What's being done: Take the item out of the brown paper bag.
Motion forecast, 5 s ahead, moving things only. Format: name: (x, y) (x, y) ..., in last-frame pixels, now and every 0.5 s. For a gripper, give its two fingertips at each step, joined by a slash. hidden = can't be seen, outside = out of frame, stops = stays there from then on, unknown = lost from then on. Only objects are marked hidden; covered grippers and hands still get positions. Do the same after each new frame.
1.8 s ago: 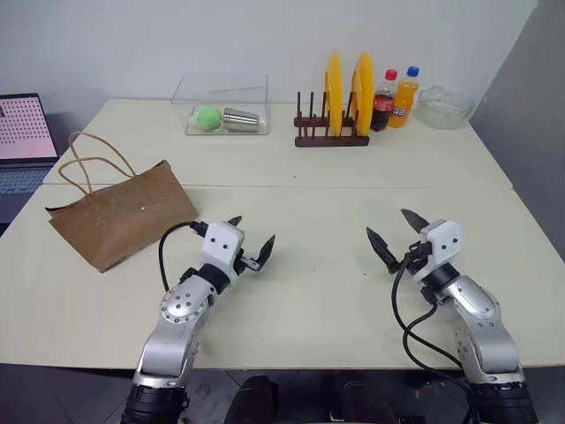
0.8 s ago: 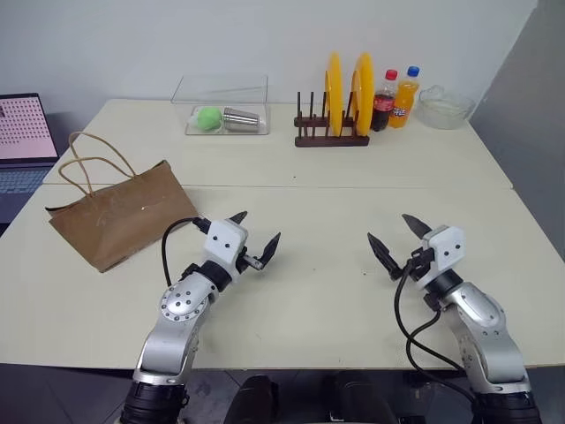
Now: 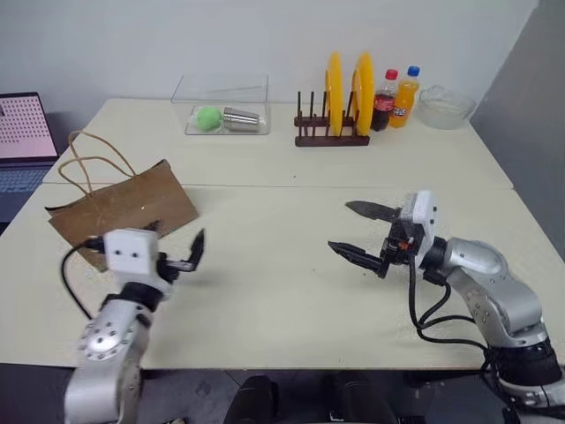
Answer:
brown paper bag: (122, 213) (122, 213) (122, 213) (134, 210) (194, 197) (254, 184) (297, 177) (305, 186) (311, 192) (311, 192) (306, 191)
left gripper: (162, 220)/(204, 228) (73, 189)/(121, 198) (85, 174)/(128, 181) (111, 161)/(141, 167) (179, 147)/(199, 151) (248, 132)/(256, 136) (300, 128)/(301, 134) (310, 140)/(312, 152) (312, 150)/(316, 170) (291, 155)/(297, 179) (261, 181)/(277, 205)
right gripper: (344, 204)/(328, 241) (329, 213)/(319, 256) (321, 210)/(311, 257) (320, 207)/(309, 255) (338, 212)/(323, 256) (356, 217)/(336, 257) (369, 225)/(345, 261) (368, 227)/(342, 261) (367, 227)/(339, 260) (365, 211)/(337, 247) (366, 158)/(350, 182)

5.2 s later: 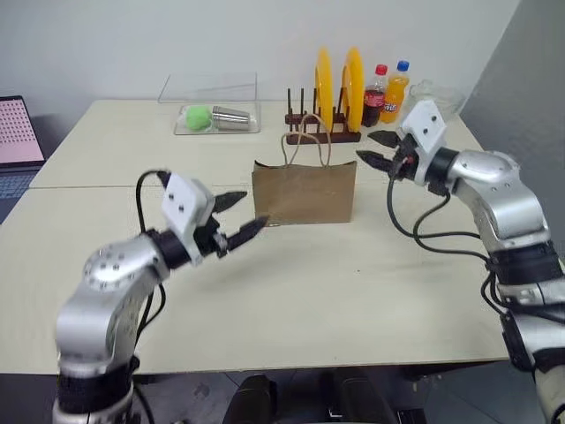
brown paper bag: (304, 191) (304, 191) (304, 198) (308, 235) (318, 246) (320, 246) (320, 246) (319, 246) (317, 245) (320, 229) (321, 228)
left gripper: (248, 193)/(269, 217) (240, 217)/(276, 247) (245, 231)/(276, 269) (245, 252)/(263, 297) (261, 236)/(272, 287) (294, 251)/(290, 300) (316, 269)/(301, 314) (334, 283)/(324, 313) (346, 295)/(343, 299) (353, 256)/(350, 260) (355, 253)/(352, 256)
right gripper: (367, 134)/(356, 152) (353, 126)/(346, 137) (335, 167)/(330, 176) (334, 203)/(329, 211) (350, 209)/(350, 223) (364, 253)/(357, 284) (359, 292)/(344, 334) (371, 306)/(352, 350) (381, 313)/(361, 359) (343, 290)/(337, 342) (311, 288)/(313, 334)

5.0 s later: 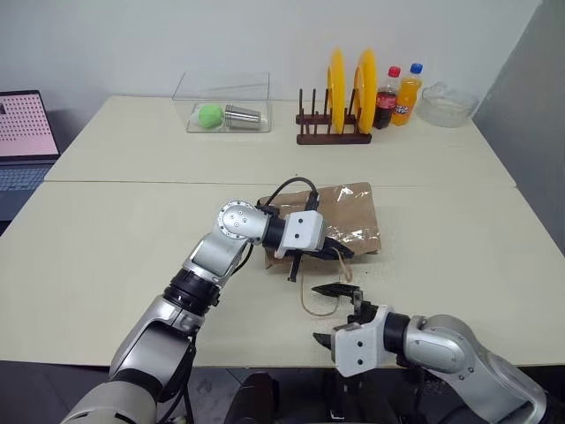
brown paper bag: (321, 228) (322, 227) (328, 229) (332, 228) (334, 227) (336, 225) (337, 223) (336, 222) (334, 221) (330, 219) (329, 222)
left gripper: (355, 253)/(352, 256) (354, 247)/(352, 250) (354, 224)/(351, 229) (353, 208)/(350, 212) (356, 187)/(354, 191) (359, 165)/(358, 170) (362, 153)/(361, 158) (364, 155)/(363, 160) (366, 157)/(365, 162) (369, 155)/(367, 160) (373, 154)/(371, 158)
right gripper: (311, 288)/(313, 334) (309, 306)/(312, 319) (313, 313)/(314, 318) (317, 315)/(318, 319) (324, 316)/(326, 321) (332, 318)/(333, 323) (335, 312)/(337, 319) (330, 275)/(330, 292) (324, 239)/(323, 266) (321, 212)/(310, 236) (320, 213)/(312, 243)

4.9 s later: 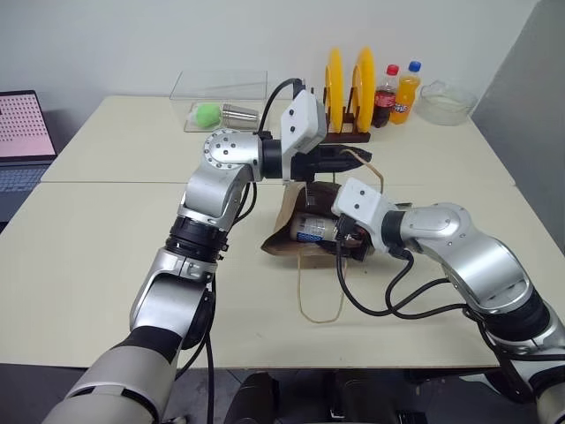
brown paper bag: (329, 222) (330, 223) (330, 240) (328, 242) (326, 240) (323, 231) (321, 227) (321, 227) (322, 227) (318, 227) (316, 227)
white jar with blue label: (316, 229) (317, 231) (321, 241) (325, 241) (326, 240) (323, 226) (328, 220) (372, 182) (416, 174) (422, 206) (426, 218)
left gripper: (373, 155)/(371, 159) (375, 151)/(373, 155) (377, 155)/(375, 159) (375, 155)/(373, 159) (371, 155)/(369, 159) (362, 151)/(361, 156) (357, 144)/(355, 148) (354, 149)/(352, 154) (355, 153)/(353, 158) (352, 154)/(350, 158) (348, 155)/(347, 162)
right gripper: (320, 214)/(313, 242) (322, 212)/(307, 247) (317, 215)/(309, 254) (323, 220)/(318, 255) (324, 222)/(321, 255) (323, 210)/(319, 243) (330, 199)/(322, 241) (376, 159)/(365, 209) (420, 154)/(407, 198) (425, 193)/(417, 224) (422, 211)/(409, 239)

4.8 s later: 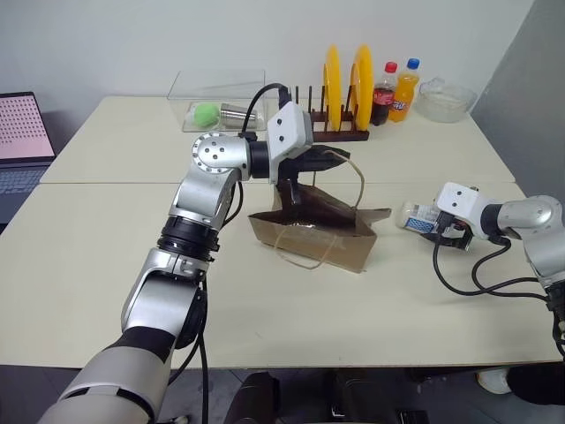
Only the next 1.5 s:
left gripper: (350, 154)/(349, 158) (344, 156)/(344, 167) (338, 158)/(340, 177) (331, 155)/(335, 185)
right gripper: (427, 208)/(418, 234) (414, 217)/(396, 247) (401, 226)/(373, 259) (395, 232)/(364, 266)

